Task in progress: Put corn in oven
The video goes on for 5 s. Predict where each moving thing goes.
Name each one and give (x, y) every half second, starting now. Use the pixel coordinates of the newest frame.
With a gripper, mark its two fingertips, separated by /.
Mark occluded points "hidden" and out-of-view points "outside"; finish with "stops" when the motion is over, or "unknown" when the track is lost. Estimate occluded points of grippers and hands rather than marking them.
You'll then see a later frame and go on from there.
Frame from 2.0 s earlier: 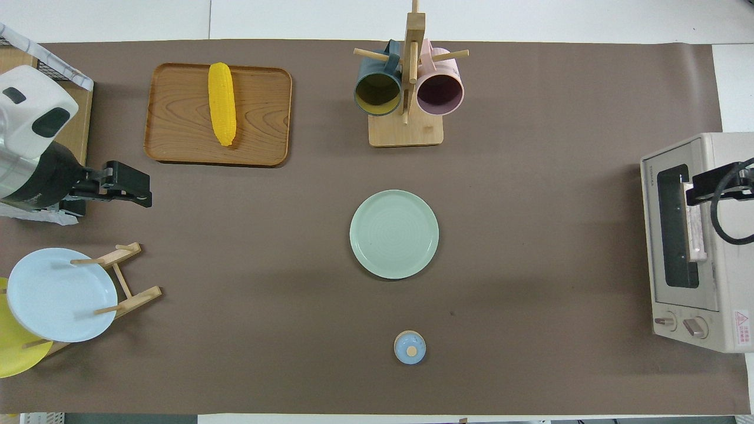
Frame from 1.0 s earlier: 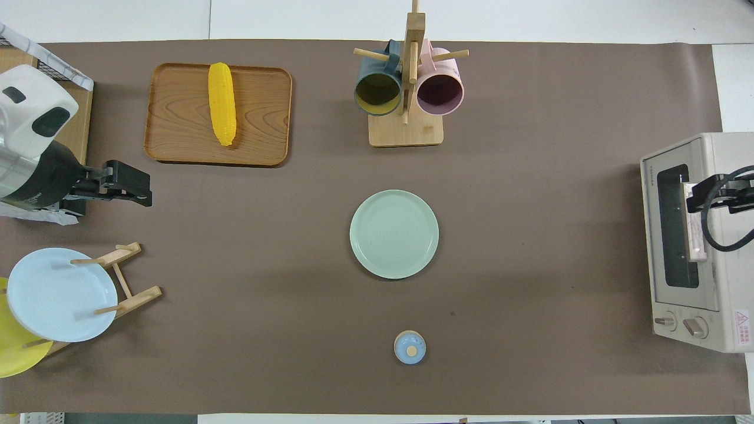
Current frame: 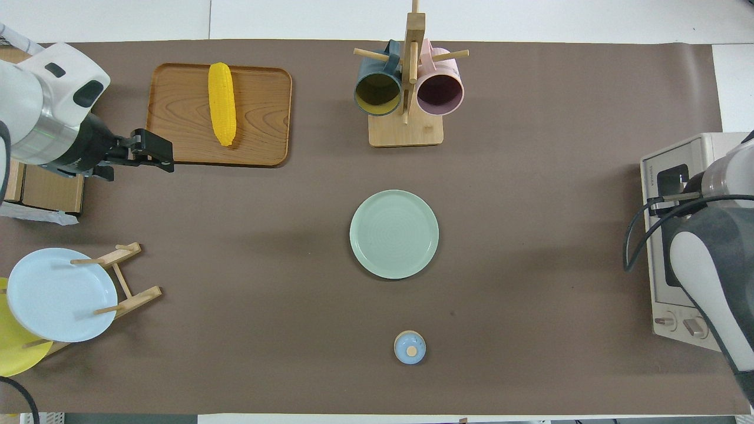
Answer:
yellow corn cob: (222, 104) (222, 104) (222, 104) (222, 104) (221, 104) (219, 106) (210, 114) (295, 189) (373, 242) (394, 248) (397, 244)
oven door with glass window: (680, 224) (680, 224) (680, 224) (676, 224) (648, 225) (625, 228) (615, 229) stops
robot's left gripper: (165, 161)/(109, 171) (195, 124)/(146, 133) (224, 100)/(184, 108) (236, 97)/(198, 103) (236, 98)/(198, 101) (231, 100)/(209, 102) (221, 107)/(195, 111) (319, 185)/(291, 191) (387, 234)/(362, 237) (407, 238)/(383, 240) (413, 232)/(375, 235)
robot's right gripper: (666, 211)/(665, 211) (682, 219)/(682, 219) (702, 222)/(701, 222) (701, 223)/(700, 223) (636, 222)/(635, 223) (592, 223)/(591, 224) (572, 226)/(571, 226) (566, 228)/(565, 228) (562, 230)/(562, 230) (557, 226)/(548, 227) (570, 225)/(527, 227)

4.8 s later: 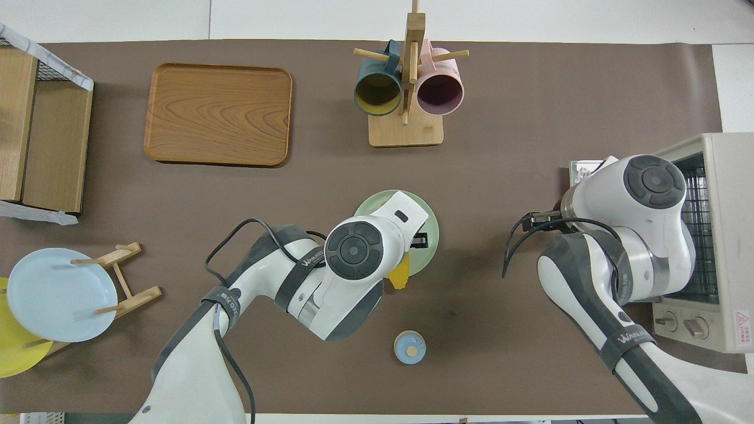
yellow corn cob: (397, 245) (397, 241) (396, 238) (396, 234) (396, 234) (394, 238) (424, 236) (502, 215) (640, 218) hidden hidden
light green plate: (395, 234) (395, 234) (395, 234) (395, 234) (395, 234) (393, 238) (424, 234) (496, 213) hidden hidden hidden
robot's left gripper: (409, 235)/(382, 237) (387, 211)/(343, 218) (265, 166)/(215, 176) (173, 179)/(116, 187) (167, 203)/(108, 209) (161, 191)/(100, 198) (162, 193)/(101, 199) (161, 195)/(100, 201) (161, 196)/(100, 200) (160, 196)/(98, 200) (147, 194)/(85, 198)
robot's right gripper: (566, 224)/(532, 226) (570, 223)/(527, 226) (514, 210)/(466, 215) (377, 225)/(330, 231) (357, 236)/(319, 242) (360, 252)/(341, 255) (367, 248)/(365, 249) (455, 214)/(454, 214) (588, 215)/(586, 215) (617, 226)/(616, 226) (624, 232)/(623, 233)

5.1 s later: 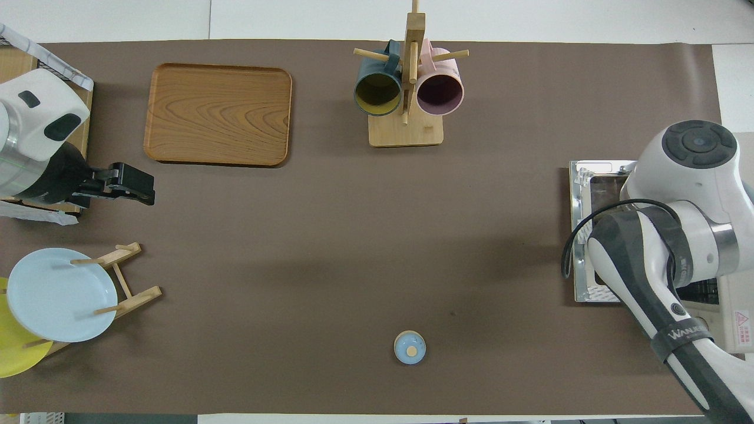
yellow corn cob: hidden hidden hidden hidden (675, 236) (675, 236) (675, 236) (675, 236) (695, 234) hidden hidden
light green plate: hidden hidden hidden hidden hidden (676, 227) (676, 227) (676, 227) (697, 228) (708, 228) (714, 227)
oven door with glass window: (611, 231) (611, 231) (611, 231) (611, 231) (611, 231) (611, 231) (611, 231) (611, 231) (647, 225) (669, 224) (680, 224)
robot's right gripper: (627, 234)/(625, 234) (642, 239)/(640, 239) (637, 235)/(636, 235) (645, 233)/(623, 238) (621, 210)/(599, 217) (557, 220)/(556, 220) (557, 229)/(556, 229) (565, 230)/(565, 230) (621, 212)/(621, 212) (695, 205)/(694, 205) (719, 201)/(705, 205)

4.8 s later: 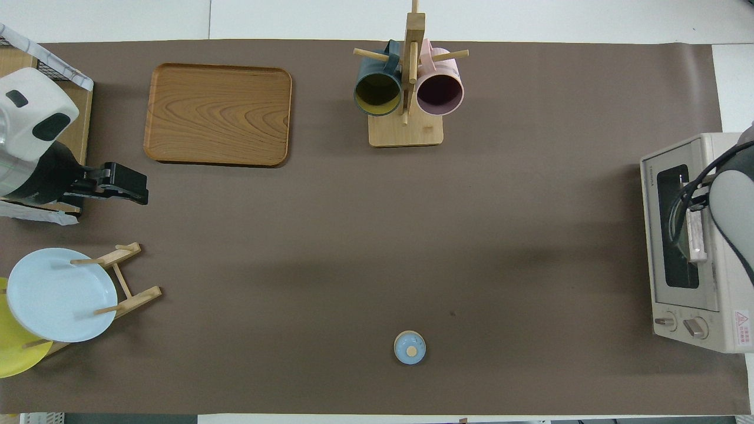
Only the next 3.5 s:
robot's right gripper: (700, 203)/(696, 204) (721, 199)/(678, 210) (728, 208)/(668, 218) (729, 201)/(668, 211) (739, 196)/(677, 204) (739, 193)/(677, 201) outside/(692, 199) outside/(691, 191)

